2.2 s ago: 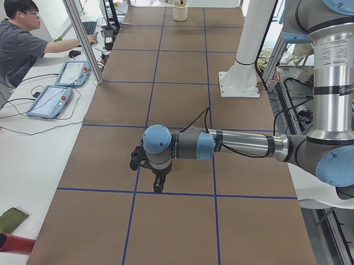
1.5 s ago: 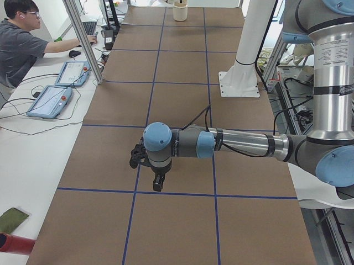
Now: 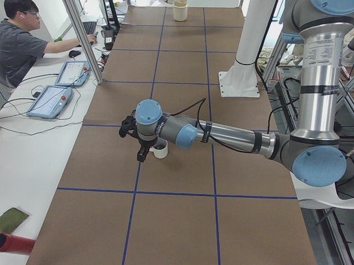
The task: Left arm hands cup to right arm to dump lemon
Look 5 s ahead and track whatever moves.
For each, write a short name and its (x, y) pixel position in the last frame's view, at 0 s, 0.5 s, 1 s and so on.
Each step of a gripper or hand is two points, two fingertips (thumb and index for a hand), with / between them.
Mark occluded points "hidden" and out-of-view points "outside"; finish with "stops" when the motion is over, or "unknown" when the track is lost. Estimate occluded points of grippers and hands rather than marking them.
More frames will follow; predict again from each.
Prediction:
white mug: (160, 149) (160, 149) (160, 149) (160, 148) (160, 144) (159, 136) (157, 121) (155, 96) (153, 70) (152, 61) (150, 55)
person's right hand: (92, 37)/(97, 40) (78, 41)/(83, 44) (63, 45)/(68, 48) (57, 47)/(62, 50) (58, 48)/(63, 50) (58, 48)/(63, 50) (57, 46)/(63, 50) (56, 45)/(63, 50) (55, 44)/(63, 50) (56, 45)/(64, 50) (58, 47)/(65, 50)
robot's left gripper: (143, 158)/(151, 142) (148, 158)/(153, 143) (152, 158)/(156, 143) (156, 154)/(159, 145) (158, 150)/(158, 150) (158, 141)/(158, 140) (152, 116)/(152, 115) (150, 92)/(150, 91) (156, 69)/(156, 69) (155, 59)/(155, 58) (155, 53)/(154, 53)
robot's right gripper: (174, 0)/outside (174, 1)/outside (174, 1)/outside (174, 2)/outside (174, 2)/outside (174, 2)/outside (170, 4)/outside (164, 10)/(158, 5) (160, 19)/(152, 14) (158, 32)/(149, 26) (160, 43)/(151, 36)

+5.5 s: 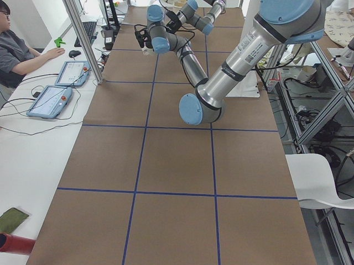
white mug: (149, 50) (152, 48) (154, 47) (157, 46) (158, 46) (159, 45) (159, 44) hidden hidden hidden hidden
robot's left gripper: (155, 51)/(155, 50) (157, 50)/(156, 50) (160, 49)/(160, 48) (163, 48)/(163, 48) (164, 48)/(164, 47) (164, 46)/(164, 45) (165, 45)/(164, 45) (166, 47)/(164, 41) (162, 53)/(159, 40) (152, 72)/(150, 58) (143, 103)/(145, 88)
robot's right gripper: (164, 47)/(156, 39) (166, 49)/(158, 41) (166, 49)/(158, 41) (166, 49)/(158, 40) (166, 49)/(158, 40) (166, 49)/(158, 40) (166, 49)/(158, 40) (166, 49)/(158, 41) (165, 49)/(158, 40) (159, 43)/(153, 35) (154, 33)/(151, 25)

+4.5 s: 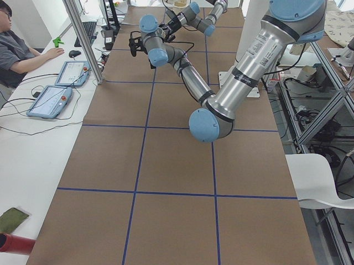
white mug: hidden hidden hidden (165, 6) (172, 3) (176, 1) hidden hidden hidden hidden hidden
robot's left gripper: (151, 72)/(150, 58) (143, 103)/(145, 89) (136, 135)/(143, 120) (135, 153)/(145, 138) (135, 154)/(145, 139) (135, 153)/(145, 137) (134, 151)/(144, 136) (134, 151)/(144, 136) (134, 150)/(144, 135) (133, 149)/(143, 134) (132, 147)/(142, 133)
robot's right gripper: (159, 43)/(153, 35) (154, 32)/(151, 25) (159, 18)/(157, 13) (167, 9)/(166, 5) (176, 4)/(175, 3) outside outside outside outside outside outside

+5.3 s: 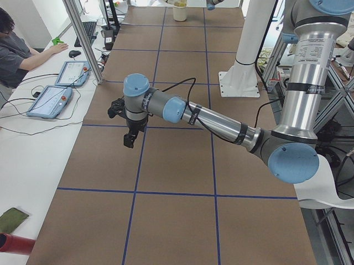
robot's left gripper: (131, 147)/(142, 132) (131, 147)/(142, 132) (132, 147)/(142, 133) (132, 148)/(143, 133) (133, 149)/(143, 134) (133, 149)/(143, 134) (133, 147)/(142, 132) (130, 136)/(138, 120) (132, 113)/(137, 98) (141, 91)/(145, 76) (148, 75)/(149, 61)
robot's right gripper: outside outside outside outside outside outside outside (158, 3)/outside (151, 19)/(146, 15) (149, 38)/(143, 33) (148, 49)/(142, 41)

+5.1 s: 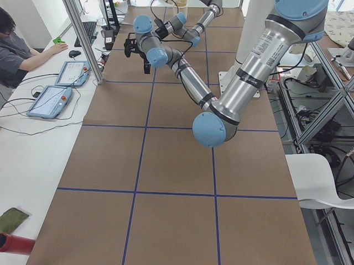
robot's left gripper: (148, 74)/(150, 59) (151, 65)/(150, 51) (152, 59)/(150, 46) (151, 56)/(148, 44) (151, 55)/(148, 45) (151, 54)/(149, 47) (150, 52)/(150, 51) stops
robot's right gripper: (148, 50)/(142, 42) (147, 54)/(141, 46) (147, 55)/(142, 46) (149, 56)/(145, 47) (150, 57)/(146, 47) (151, 57)/(146, 47) (151, 56)/(146, 47) (152, 57)/(146, 46) (153, 54)/(148, 43) (156, 53)/(151, 43) (162, 52)/(157, 42)

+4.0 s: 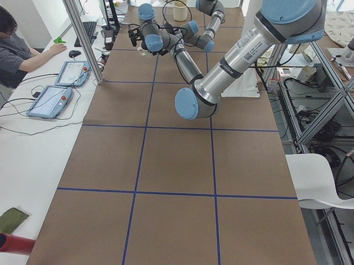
white mug: (146, 51) (145, 51) (143, 51) (142, 53) (141, 59) (146, 83) (151, 107) (154, 125) (157, 134) (160, 144) (161, 146)
robot's left gripper: (150, 52)/(150, 51) (150, 52)/(150, 52) (148, 52)/(148, 52) (145, 52)/(145, 52) (143, 57)/(143, 56) (144, 73)/(143, 73) (149, 103)/(149, 103) (154, 130)/(154, 129) (157, 141)/(157, 140) (157, 144)/(158, 142) (154, 146)/(157, 135)
robot's right gripper: (153, 54)/(148, 44) (155, 53)/(150, 43) (161, 53)/(156, 42) (165, 47)/(160, 37) (159, 46)/(155, 36) (151, 43)/(149, 35) (148, 38)/(146, 30) (149, 29)/(147, 23) (150, 23)/(148, 17) (152, 22)/(150, 16) (153, 17)/(151, 11)

